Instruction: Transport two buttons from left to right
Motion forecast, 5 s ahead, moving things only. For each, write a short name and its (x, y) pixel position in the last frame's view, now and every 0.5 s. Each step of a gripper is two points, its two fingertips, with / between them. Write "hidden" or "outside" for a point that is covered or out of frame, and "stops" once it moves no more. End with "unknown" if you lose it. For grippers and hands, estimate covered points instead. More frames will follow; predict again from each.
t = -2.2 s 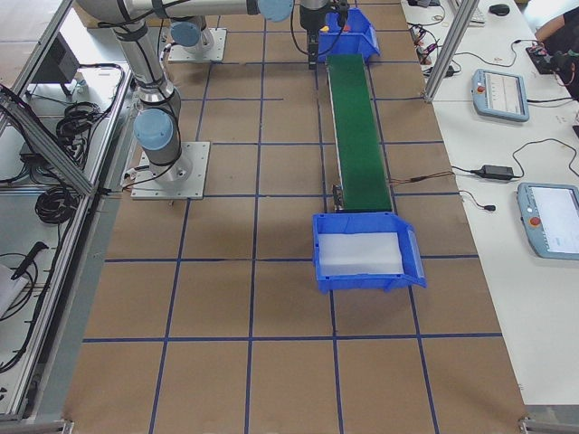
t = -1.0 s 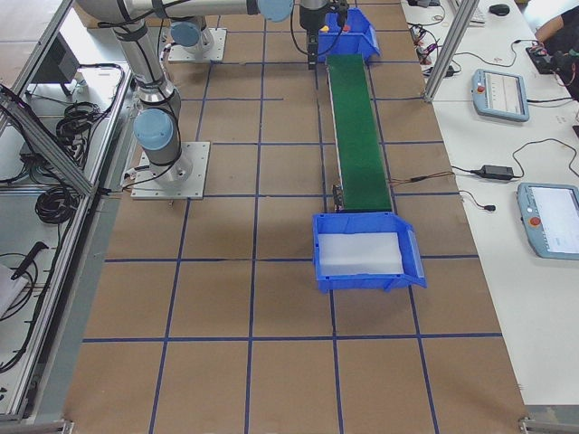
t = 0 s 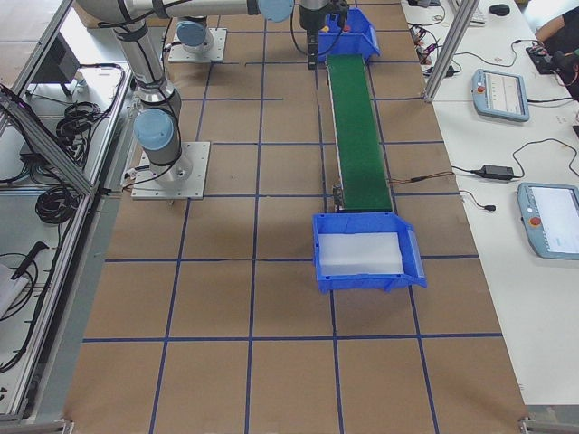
robot's left gripper: (331, 9)/(332, 19) (325, 22)/(326, 32) (323, 29)/(325, 39) (321, 32)/(324, 40) (325, 30)/(326, 34) (329, 17)/(330, 21) (333, 27)/(334, 31) (344, 43)/(345, 47) (348, 48)/(350, 52) (346, 51)/(347, 55) (343, 48)/(345, 55)

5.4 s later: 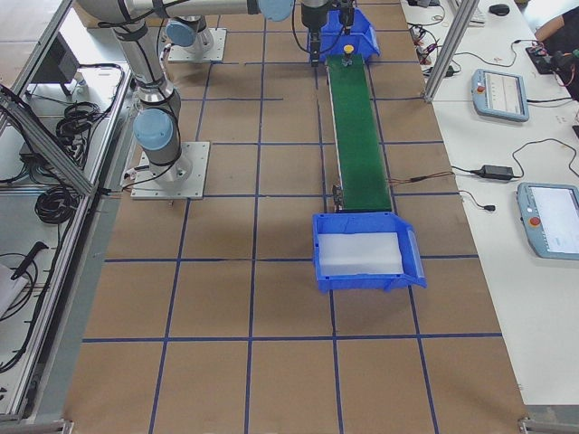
yellow push button: (347, 55) (348, 57) (348, 59) (348, 61) (348, 63) (349, 65) (349, 67) (349, 68) (350, 69) stops
robot's left gripper: (343, 30)/(347, 39) (346, 7)/(347, 17) (342, 16)/(343, 26) (339, 26)/(340, 36) (344, 28)/(345, 37) (344, 31)/(345, 36) (346, 22)/(347, 26) (343, 10)/(344, 14) (341, 26)/(342, 30) (345, 38)/(346, 42) (350, 44)/(351, 48)

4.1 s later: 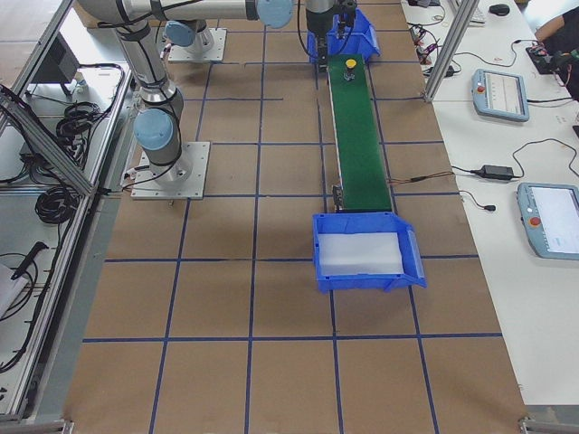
yellow push button: (350, 70) (350, 72) (351, 74) (351, 75) (351, 77) (352, 79) (352, 81) (352, 83) (352, 85) stops
red push button: hidden hidden hidden (350, 52) (349, 54) (349, 56) (348, 58) (349, 59) (349, 60) stops
robot's left gripper: (341, 31)/(343, 36) (346, 39)/(347, 43) (350, 44)/(351, 49) (349, 46)/(351, 50) (350, 47)/(351, 51) (349, 51)/(350, 56) (347, 47)/(348, 55) (339, 27)/(341, 37) outside/(318, 1) outside outside

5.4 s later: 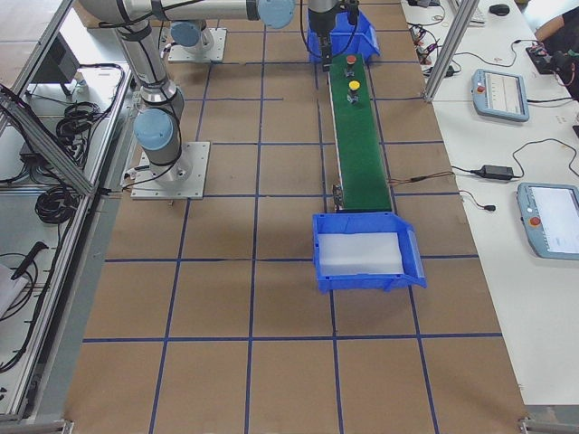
yellow push button: (353, 91) (353, 94) (353, 96) (354, 98) (355, 101) (355, 104) (355, 106) (355, 108) (356, 110) (357, 113) (357, 115)
red push button: (350, 66) (350, 68) (351, 70) (351, 71) (351, 74) (352, 76) (352, 78) (352, 80) (352, 82) (353, 84) hidden
robot's right gripper: (323, 52)/(326, 71) (323, 52)/(326, 70) (323, 51)/(326, 70) (323, 51)/(327, 70) (322, 52)/(326, 71) (322, 53)/(325, 72) (320, 53)/(323, 71) (317, 57)/(321, 75) (326, 65)/(329, 83) (341, 86)/(348, 103) (350, 107)/(369, 122)

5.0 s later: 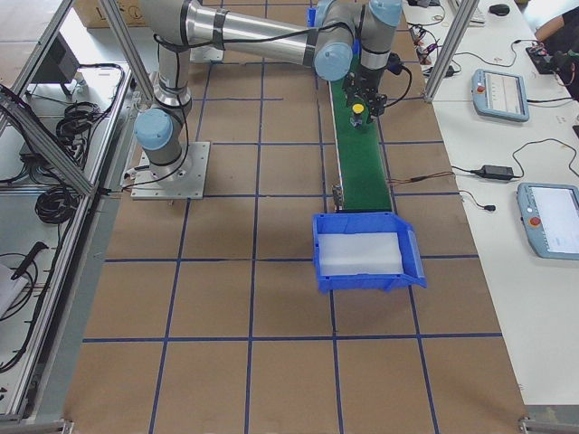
yellow push button: (357, 115) (357, 118) (357, 121) (358, 124) (358, 127) (358, 129) (359, 132) (359, 134) (360, 137) (360, 141) (361, 143)
red push button: hidden (355, 89) (355, 92) (355, 94) (356, 96) (356, 99) (357, 101) (357, 103) (357, 105) (358, 108) (358, 111)
robot's right gripper: (349, 106)/(368, 122) (353, 120)/(377, 132) (349, 132)/(373, 144) (347, 138)/(371, 150) (352, 146)/(378, 152) (352, 150)/(379, 155) (352, 151)/(379, 156) (352, 150)/(379, 155) (352, 151)/(379, 155) (353, 151)/(380, 155) (357, 154)/(384, 155)

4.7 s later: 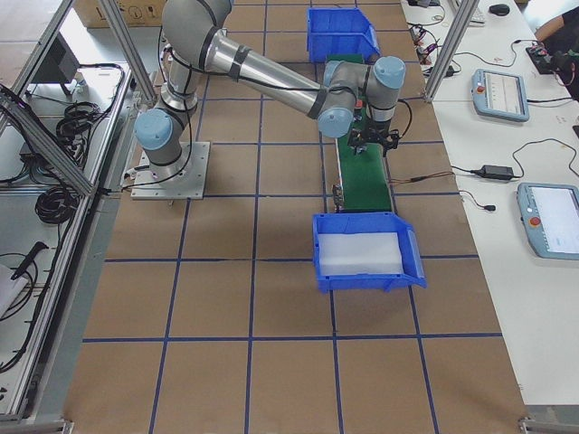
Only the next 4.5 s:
yellow push button: (360, 142) (361, 144) (362, 148) (363, 151) (363, 153) (363, 156) (364, 159) (365, 162) (365, 165) (368, 166)
red push button: (358, 109) (358, 112) (359, 115) (359, 117) (359, 121) (359, 123) (359, 126) (359, 128) (360, 131) (361, 134)
robot's right gripper: (355, 153)/(382, 155) (357, 154)/(384, 155) (360, 156)/(387, 157) (360, 157)/(387, 157) (354, 160)/(380, 159) (352, 161)/(377, 160) (352, 161)/(377, 160) (352, 161)/(378, 160) (353, 163)/(377, 162) (361, 167)/(371, 166)

